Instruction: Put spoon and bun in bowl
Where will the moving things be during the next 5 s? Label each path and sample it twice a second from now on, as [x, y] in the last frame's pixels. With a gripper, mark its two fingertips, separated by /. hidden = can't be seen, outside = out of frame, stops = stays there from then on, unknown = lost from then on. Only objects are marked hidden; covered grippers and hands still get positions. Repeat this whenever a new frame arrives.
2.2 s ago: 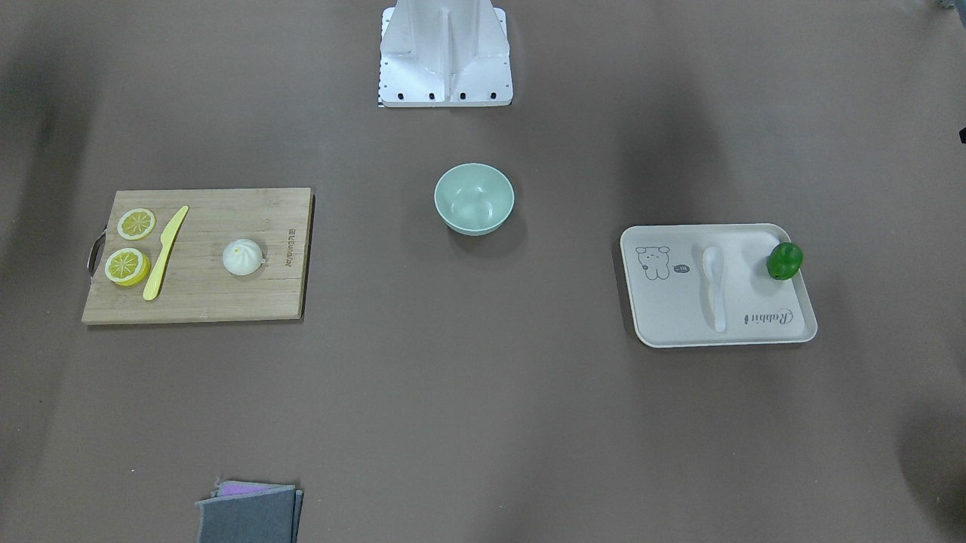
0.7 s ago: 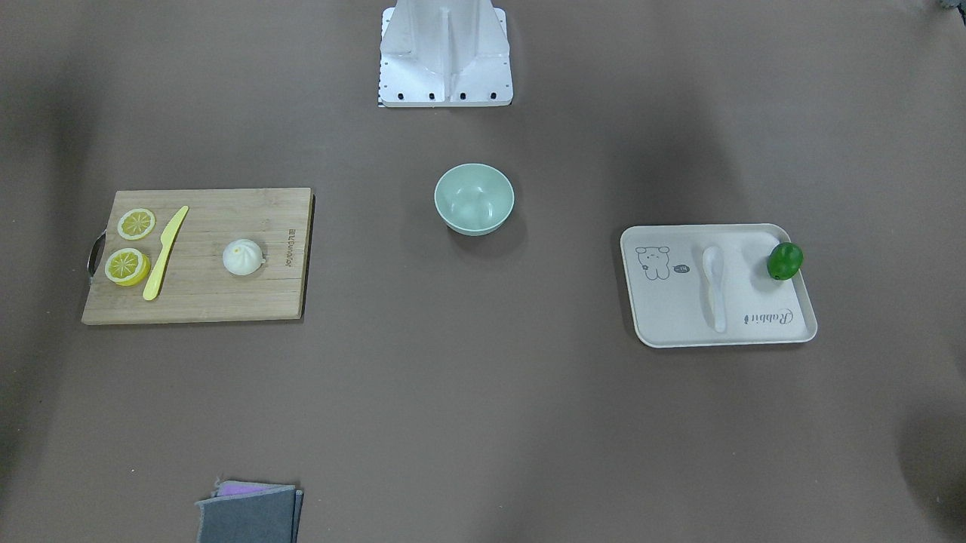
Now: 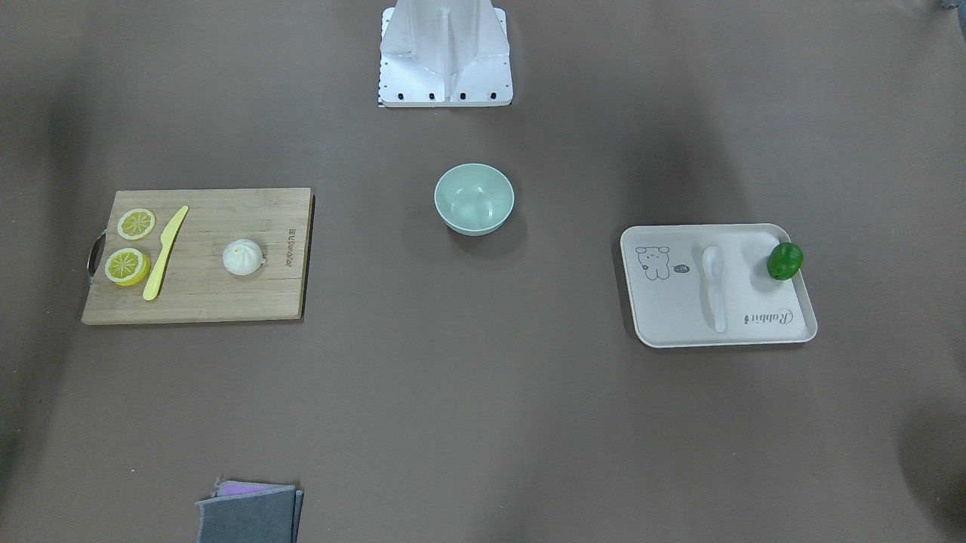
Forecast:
white spoon: [714, 285] [714, 285] [714, 285] [714, 285] [712, 285] [698, 284] [685, 284] [621, 267] [533, 240] [512, 233] [490, 225]
robot's left gripper: outside [939, 242]/[878, 225] [829, 283]/[777, 270] [767, 304]/[716, 297] [742, 305]/[698, 299] [730, 305]/[698, 300] [708, 303]/[699, 301] [628, 287]/[620, 287] [523, 250]/[515, 250] [492, 224]/[485, 223] [485, 210]/[471, 208]
robot's right gripper: outside [16, 186]/outside [128, 214]/[60, 225] [153, 219]/[88, 228] [155, 219]/[90, 228] [156, 218]/[90, 228] [158, 218]/[93, 227] stops

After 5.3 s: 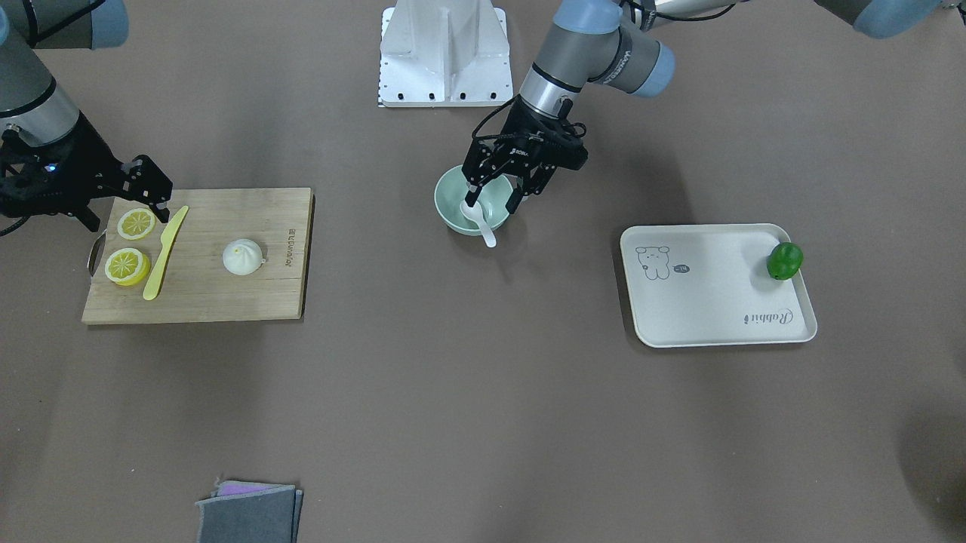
white bun: [241, 256] [241, 256] [241, 256] [241, 257] [240, 258] [256, 254] [337, 226] [407, 197] [462, 173] [459, 186] [456, 200]
robot's left gripper: [505, 214]/[471, 208] [652, 244]/[603, 232] [863, 240]/[807, 223] [907, 232]/[851, 213] [908, 232]/[851, 214] stops
robot's right gripper: [164, 218]/[99, 226] [192, 225]/[128, 230] [247, 233]/[186, 237] [277, 251]/[225, 254] [261, 260]/[228, 261] [262, 258]/[250, 258] [341, 236]/[329, 236] [446, 185]/[436, 185] [483, 176]/[454, 176] [499, 168]/[444, 170] [476, 189]/[418, 192]

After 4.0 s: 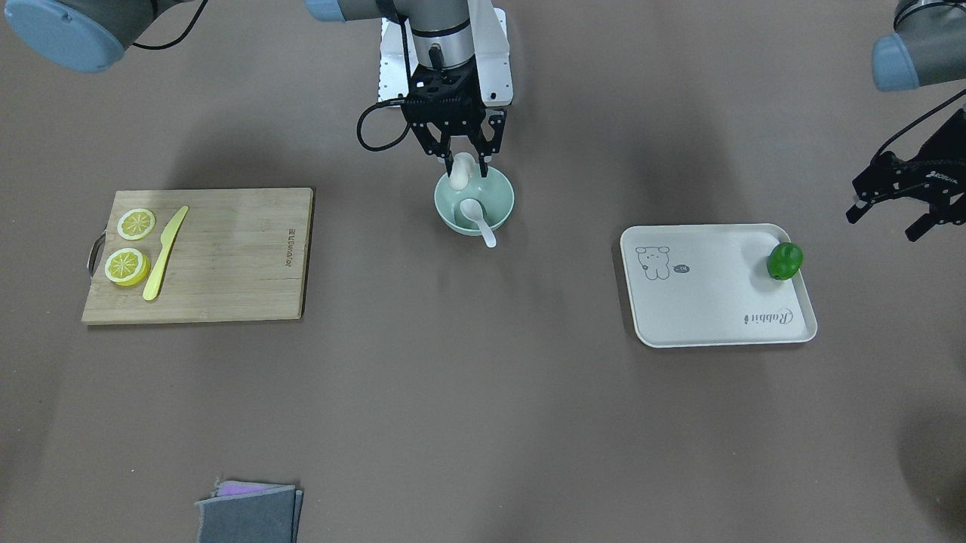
white bun: [462, 172] [459, 185] [456, 198] [454, 208] stops
robot's left gripper: [906, 237]/[850, 221] [905, 237]/[850, 221] [907, 236]/[853, 221] [955, 231]/[896, 216] outside outside outside outside stops
robot's right gripper: [480, 177]/[455, 177] [499, 168]/[444, 170] [482, 184]/[424, 187] [349, 248]/[286, 254] [138, 259]/[65, 269] outside outside outside outside stops

